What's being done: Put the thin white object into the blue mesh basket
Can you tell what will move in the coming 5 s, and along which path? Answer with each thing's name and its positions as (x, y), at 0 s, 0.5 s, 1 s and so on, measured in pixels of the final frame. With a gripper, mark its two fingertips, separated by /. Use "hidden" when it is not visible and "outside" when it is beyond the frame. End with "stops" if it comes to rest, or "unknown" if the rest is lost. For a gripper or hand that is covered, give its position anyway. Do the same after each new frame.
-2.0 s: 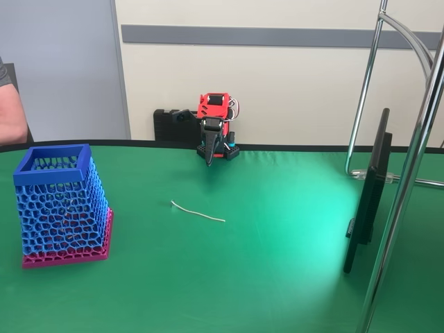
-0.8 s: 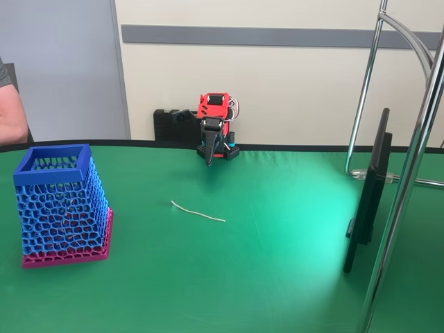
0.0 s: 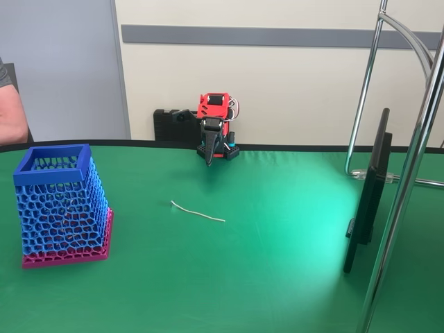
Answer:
gripper: (208, 169)/(208, 169) (208, 169)/(208, 169) (208, 169)/(208, 169) (208, 162)/(208, 162) (203, 153)/(203, 153) (190, 158)/(190, 158) (181, 169)/(181, 169) (178, 182)/(178, 182) (179, 191)/(175, 194) (179, 199)/(173, 202) (182, 203)/(177, 207)

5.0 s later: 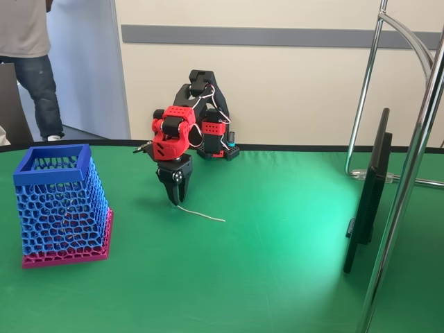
thin white wick: (197, 213) (197, 213) (196, 212) (197, 211) (197, 205) (174, 167) (152, 130) (115, 128) (89, 141) (80, 141) (69, 140)
gripper: (182, 203)/(177, 207) (177, 202)/(172, 206) (176, 204)/(172, 207) (177, 203)/(176, 204) (175, 198)/(174, 198) (163, 159)/(162, 159) (126, 114)/(125, 114) (90, 119)/(89, 118) (63, 126)/(63, 125) (52, 125)/(51, 124) (40, 115)/(40, 114)

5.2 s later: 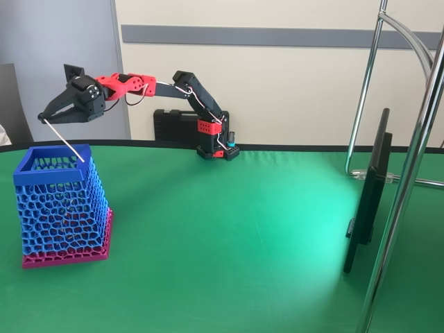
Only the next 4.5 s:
thin white wick: (63, 139) (53, 122) (55, 129) (63, 142) (88, 123) (108, 136) (116, 171) (123, 207) (125, 214) (125, 214)
gripper: (37, 119)/(37, 118) (35, 125)/(25, 97) (35, 127)/(25, 98) (40, 136)/(39, 132) (67, 127)/(56, 99) (113, 133)/(106, 115) (154, 143)/(149, 137) (190, 149)/(190, 149) (209, 158)/(209, 158) (212, 167)/(212, 167)

